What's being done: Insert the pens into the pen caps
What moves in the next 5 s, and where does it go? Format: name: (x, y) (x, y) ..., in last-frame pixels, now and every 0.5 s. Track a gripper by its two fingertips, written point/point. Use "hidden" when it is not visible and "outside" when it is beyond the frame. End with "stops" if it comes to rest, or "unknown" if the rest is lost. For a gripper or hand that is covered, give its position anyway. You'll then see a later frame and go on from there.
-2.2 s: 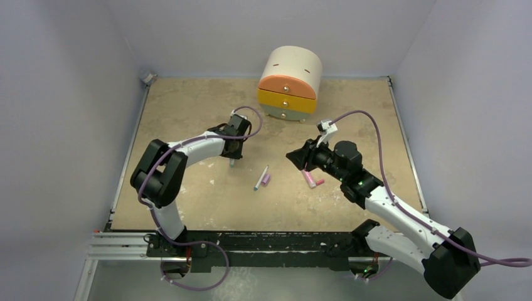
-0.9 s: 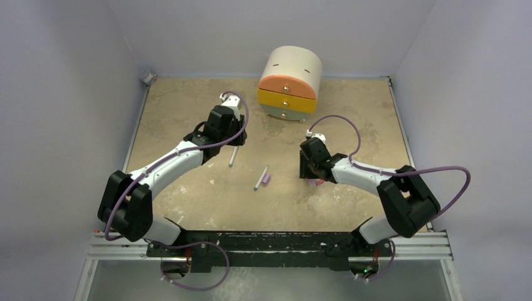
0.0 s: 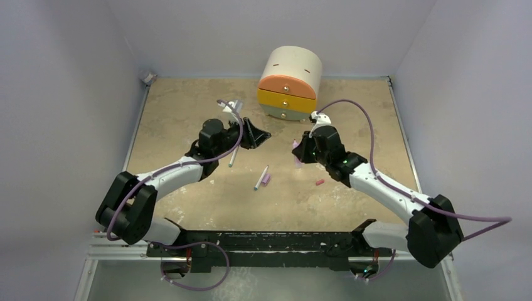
pink highlighter: (297, 152) (293, 129) (293, 128) (293, 128) (295, 129) (276, 120) (257, 109) (239, 104) (235, 109) stops
robot's left gripper: (264, 133)/(270, 134) (279, 131)/(284, 135) (287, 136)/(292, 139) (294, 133)/(298, 136) (298, 136)/(299, 136) (281, 128)/(282, 128) (259, 111)/(261, 111) (240, 113)/(243, 113) (238, 118)/(240, 118) stops
robot's right gripper: (296, 150)/(298, 150) (294, 125)/(295, 124) (294, 125)/(295, 125) (293, 125)/(294, 124) (293, 125)/(295, 125) (298, 124)/(309, 121) (277, 169)/(288, 166) (264, 183)/(274, 182) (260, 181)/(270, 181) (261, 180)/(266, 180) (263, 181)/(265, 181)

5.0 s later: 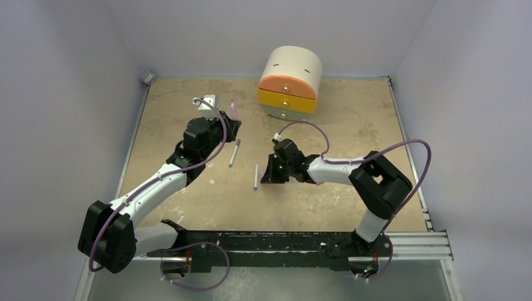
pink highlighter: (234, 112) (241, 115) (251, 120) (253, 122) (253, 122) (254, 123) (267, 129) (285, 146) (289, 146) (291, 145) (294, 142)
lilac highlighter cap: hidden (270, 168) (286, 154) (295, 173) hidden (292, 170) (293, 150) (297, 110) (294, 116) (294, 119) (295, 123)
robot's left gripper: (237, 122)/(239, 122) (244, 124)/(246, 124) (255, 128)/(257, 128) (256, 130)/(258, 131) (256, 131)/(258, 132) (256, 131)/(258, 132) (273, 138)/(274, 139) (289, 154)/(289, 155) (293, 153)/(293, 154) (294, 152)/(294, 154) (297, 150)/(297, 152)
robot's right gripper: (263, 181)/(265, 181) (267, 177)/(268, 177) (284, 158)/(285, 158) (295, 175)/(297, 175) (289, 171)/(297, 171) (292, 169)/(293, 169) (293, 141)/(294, 141) (296, 111)/(297, 110) (296, 116)/(296, 115) (295, 118)/(295, 117) (295, 123)/(295, 123)

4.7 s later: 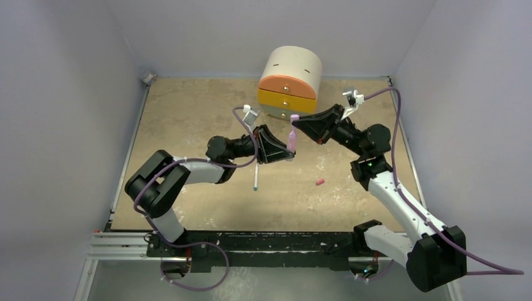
pink highlighter: (292, 145) (294, 141) (296, 140) (299, 139) (299, 138) (294, 129) (274, 123) hidden hidden hidden hidden
lilac highlighter cap: (294, 120) (296, 125) (300, 124) (304, 123) (307, 125) (299, 115) (275, 111) hidden hidden hidden hidden
robot's left gripper: (295, 152)/(294, 154) (298, 150)/(297, 151) (299, 147)/(299, 149) (301, 145)/(300, 147) (301, 143)/(300, 145) (299, 143)/(298, 145) (279, 136)/(281, 137) (244, 150)/(247, 150) (239, 163)/(241, 163) (235, 163)/(242, 164) (240, 152)/(248, 153)
robot's right gripper: (295, 119)/(295, 119) (296, 125)/(296, 124) (298, 126)/(298, 125) (301, 126)/(301, 126) (302, 127)/(302, 127) (302, 129)/(303, 126) (312, 132)/(316, 126) (302, 139)/(310, 137) (300, 142)/(308, 140) (299, 148)/(306, 146) (299, 150)/(306, 148)

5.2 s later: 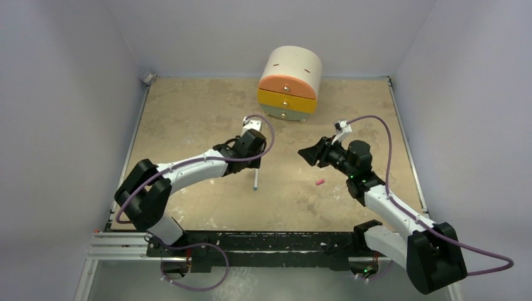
thin white pen: (256, 177) (256, 177) (256, 177) (258, 173) (279, 161) (288, 157) (289, 158) (288, 161) (287, 161) (277, 155) (274, 152)
robot's left gripper: (246, 158)/(256, 160) (246, 171)/(259, 172) (255, 175)/(258, 175) (259, 169)/(260, 169) (281, 155)/(282, 155) (291, 155)/(292, 156) (292, 154)/(293, 155) (294, 152)/(296, 155) (295, 159)/(295, 159) (282, 155)/(283, 156) (277, 152)/(278, 153)
robot's right gripper: (299, 150)/(306, 149) (300, 151)/(307, 150) (302, 151)/(309, 150) (316, 164)/(323, 168) (306, 140)/(312, 140) (291, 139)/(297, 137) (289, 140)/(290, 140) (287, 142)/(287, 142) (287, 142)/(287, 142) (311, 133)/(324, 137) (317, 179)/(324, 185)

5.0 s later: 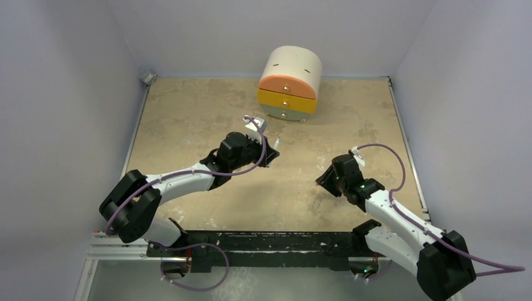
robot's right gripper: (317, 180)/(324, 185) (318, 184)/(318, 184) (317, 182)/(317, 182) (319, 176)/(319, 176) (314, 163)/(327, 170) (316, 171)/(326, 175) (312, 175)/(320, 178) (307, 173)/(318, 178) (307, 170)/(316, 174) (310, 172)/(316, 174) (313, 172)/(313, 172)

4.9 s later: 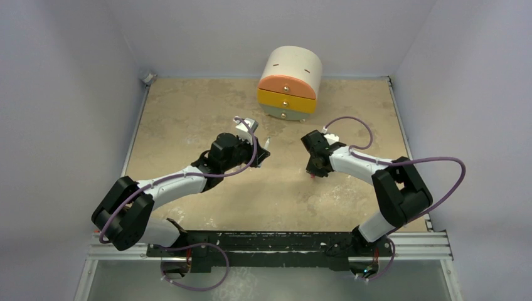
thin white pen: (263, 152) (267, 152) (273, 147) (275, 148) (276, 146) (278, 145) (278, 141) (279, 140) (280, 139) (280, 133) (272, 113)
small red pen cap: (313, 175) hidden (284, 116) (282, 117) (281, 121) (281, 122) (282, 123) (283, 122) (284, 122) (283, 116) (270, 95)
robot's left gripper: (267, 152)/(269, 153) (270, 151)/(272, 152) (279, 145)/(280, 146) (282, 146)/(283, 147) (283, 145)/(284, 146) (285, 144)/(285, 145) (285, 139)/(286, 141) (285, 136)/(286, 137) (285, 136)/(286, 137) (286, 132)/(287, 133) (277, 108)/(278, 109)
robot's right gripper: (313, 172)/(315, 173) (304, 153)/(304, 153) (287, 115)/(288, 115) (282, 117)/(282, 117) (281, 120)/(281, 120) (281, 121)/(281, 121) (282, 123)/(282, 123) (282, 122)/(282, 122) (283, 123)/(283, 123) (284, 131)/(284, 131) (277, 151)/(277, 151)

